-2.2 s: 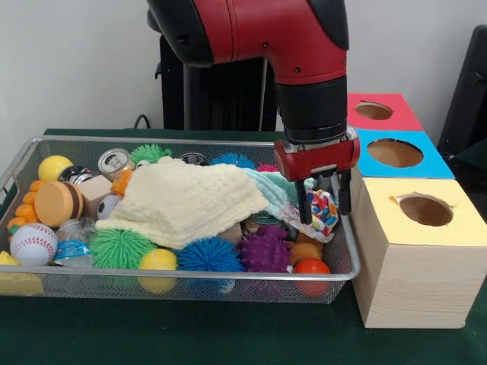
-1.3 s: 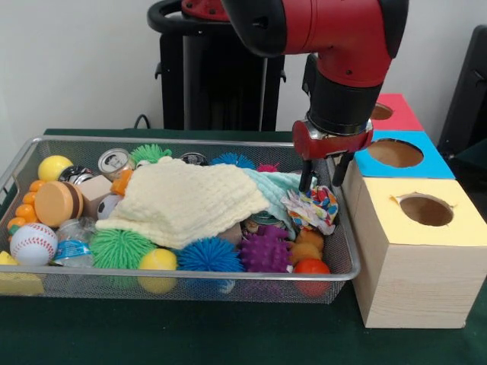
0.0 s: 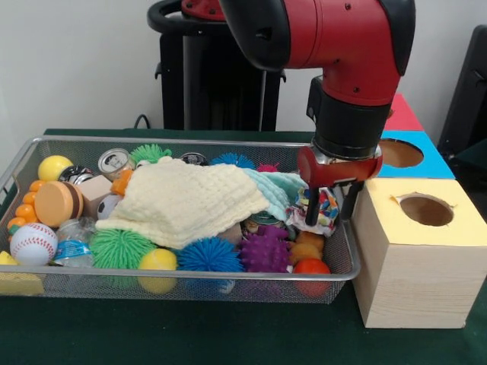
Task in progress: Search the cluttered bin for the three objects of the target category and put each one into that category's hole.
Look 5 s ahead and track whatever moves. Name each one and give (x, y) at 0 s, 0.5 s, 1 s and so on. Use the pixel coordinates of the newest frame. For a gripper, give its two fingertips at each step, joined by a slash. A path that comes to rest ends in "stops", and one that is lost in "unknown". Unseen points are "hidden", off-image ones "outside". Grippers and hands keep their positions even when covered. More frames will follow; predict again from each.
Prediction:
colorful dotted crumpled paper: (314, 211) (311, 212) (308, 211) (308, 211) (304, 205) (295, 202) (295, 200) (292, 191) (281, 171) (281, 148) (312, 132)
light teal cloth: (274, 193) (272, 193) (270, 193) (269, 191) (265, 189) (264, 189) (264, 189) (262, 188) (264, 186) (271, 189) (275, 190)
toy croissant: (306, 249) (306, 249) (306, 248) (308, 242) (314, 225) (312, 239) (311, 243) stops
gripper: (338, 217)/(314, 223) (328, 222)/(304, 227) (319, 220)/(294, 224) (318, 224)/(294, 228) (310, 219)/(287, 224) (294, 213)/(293, 213) (293, 213)/(293, 213) (289, 204)/(289, 204) (265, 164)/(265, 164) (283, 135)/(283, 135) (323, 115)/(323, 115)

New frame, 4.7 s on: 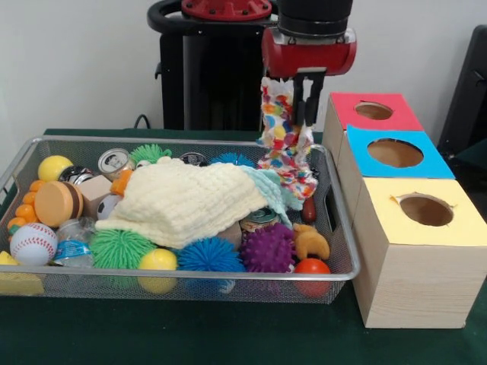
colorful dotted crumpled paper: (288, 139) (328, 127) (352, 122) (383, 122) (411, 125) (428, 128) (429, 133) (430, 140) (418, 148) (406, 159) (403, 166)
gripper: (299, 125)/(299, 125) (342, 110)/(342, 110) (373, 105)/(373, 105) (408, 105)/(408, 105) (444, 109)/(444, 109) (453, 108)/(453, 108) (451, 109)/(451, 109) (452, 112)/(452, 112) (440, 121)/(440, 121) (423, 144)/(423, 144) (411, 160)/(411, 160)

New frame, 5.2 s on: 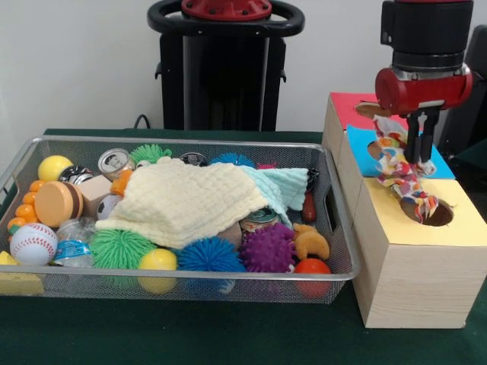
colorful dotted crumpled paper: (404, 167) (421, 167) (446, 173) (430, 172) (404, 182) (405, 187) (411, 189) (412, 192) (410, 196) stops
gripper: (410, 160)/(410, 160) (427, 163)/(427, 163) (469, 165)/(469, 165) (471, 160)/(471, 160) (407, 171)/(407, 171) (390, 192)/(390, 192) (408, 201)/(408, 201) (413, 203)/(413, 203) (406, 213)/(406, 213) (403, 219)/(403, 219) (405, 223)/(405, 223)

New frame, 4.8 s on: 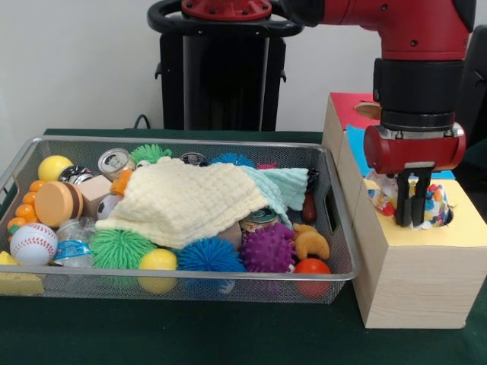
colorful dotted crumpled paper: (409, 199) (412, 198) (422, 190) (427, 187) (423, 192) (421, 197) (423, 203) (427, 212) stops
gripper: (405, 223)/(405, 223) (406, 217)/(406, 217) (419, 196)/(419, 196) (436, 186)/(436, 186) (422, 196)/(422, 196) (410, 205)/(410, 205) (412, 228)/(412, 228) (411, 248)/(411, 248) (422, 247)/(401, 249) stops

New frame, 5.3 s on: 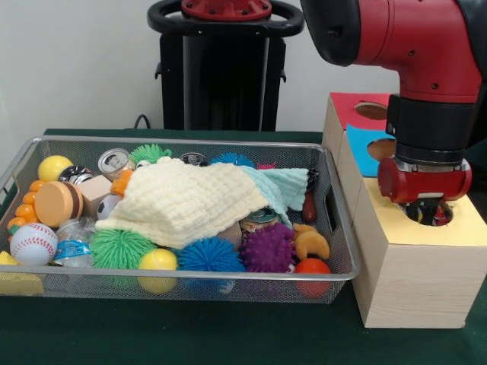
gripper: (412, 248)/(412, 248) (412, 246)/(412, 246) (411, 230)/(411, 230) (420, 227)/(410, 227) (432, 225)/(408, 227) (432, 225)/(408, 227) (419, 226)/(419, 226) (415, 226)/(415, 226) (406, 203)/(406, 203) (373, 193)/(373, 193) (338, 188)/(338, 188)

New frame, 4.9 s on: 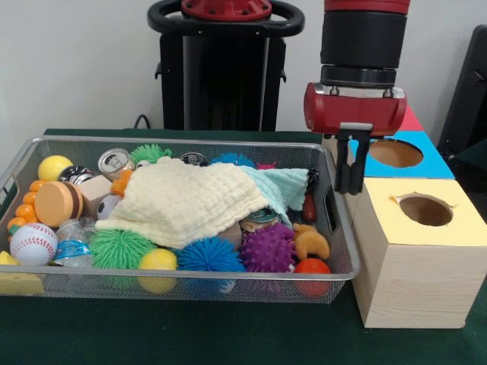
light teal cloth: (277, 190) (277, 190) (277, 190) (277, 190) (277, 190) (279, 193) (281, 195) (281, 195) (281, 195) (280, 203) (282, 205)
gripper: (353, 193)/(353, 193) (336, 179)/(336, 179) (326, 155)/(326, 155) (288, 156)/(288, 156) (226, 154)/(226, 154) (238, 169)/(238, 169) (260, 180)/(260, 180) (261, 180)/(261, 180) (251, 174)/(251, 174) (256, 184)/(256, 184) (255, 200)/(255, 200)

